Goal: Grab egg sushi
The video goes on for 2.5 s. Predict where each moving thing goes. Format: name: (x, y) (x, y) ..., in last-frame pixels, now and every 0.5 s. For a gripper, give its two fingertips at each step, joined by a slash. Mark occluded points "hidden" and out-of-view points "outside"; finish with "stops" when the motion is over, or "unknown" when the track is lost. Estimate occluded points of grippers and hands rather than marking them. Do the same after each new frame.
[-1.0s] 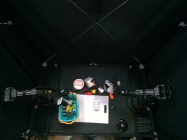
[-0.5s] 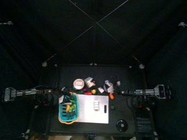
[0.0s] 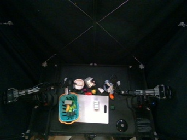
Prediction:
robot's left gripper: (77, 84)/(78, 90) (80, 80)/(81, 87) (81, 81)/(81, 87) stops

